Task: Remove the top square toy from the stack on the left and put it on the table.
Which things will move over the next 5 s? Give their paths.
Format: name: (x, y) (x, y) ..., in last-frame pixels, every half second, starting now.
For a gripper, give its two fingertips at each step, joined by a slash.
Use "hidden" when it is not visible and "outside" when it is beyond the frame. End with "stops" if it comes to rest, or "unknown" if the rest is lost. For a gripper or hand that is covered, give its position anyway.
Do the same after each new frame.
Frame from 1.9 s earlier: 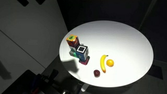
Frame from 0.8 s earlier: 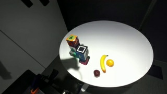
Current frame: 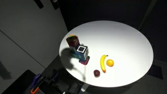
gripper: (57, 9)/(43, 8) (61, 13)/(48, 13) (61, 14)/(48, 13) (61, 14)/(48, 13) (64, 13)/(51, 13) (68, 16)/(57, 15) (71, 21)/(61, 20) (72, 26)/(63, 26) (74, 31)/(66, 30) (76, 34)/(68, 33) (76, 36)/(68, 35)

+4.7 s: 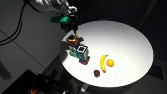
orange and purple soft toy cube: (73, 41) (73, 41) (73, 41) (73, 41) (73, 41) (74, 39) (78, 37) (84, 36) (89, 36) (93, 37) (97, 41)
gripper: (76, 34)/(68, 33) (76, 37)/(68, 35) (76, 38)/(68, 37) (76, 40)/(68, 38) (75, 41)/(69, 39) (74, 38)/(71, 38) (78, 36)/(75, 35) (84, 35)/(82, 35) (90, 35)/(87, 34) (93, 36)/(91, 35) (98, 40)/(96, 39)

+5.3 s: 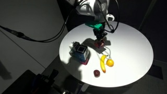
orange and purple soft toy cube: (100, 43) (103, 47) (104, 49) (105, 49) (104, 47) (103, 48) (99, 48) stops
gripper: (100, 42)/(98, 41) (103, 46)/(101, 45) (105, 48)/(103, 47) (105, 48)/(103, 46) (105, 45)/(103, 44) (105, 46)/(102, 44) (105, 43)/(98, 39) (100, 34)/(93, 31) (95, 29)/(87, 26) (90, 27)/(82, 25) (85, 24)/(76, 22)

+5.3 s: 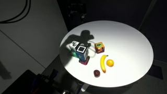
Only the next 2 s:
gripper: (82, 22)/(73, 21) (79, 20)/(69, 18) (78, 17)/(68, 16) (77, 16)/(67, 15) (77, 16)/(67, 15)

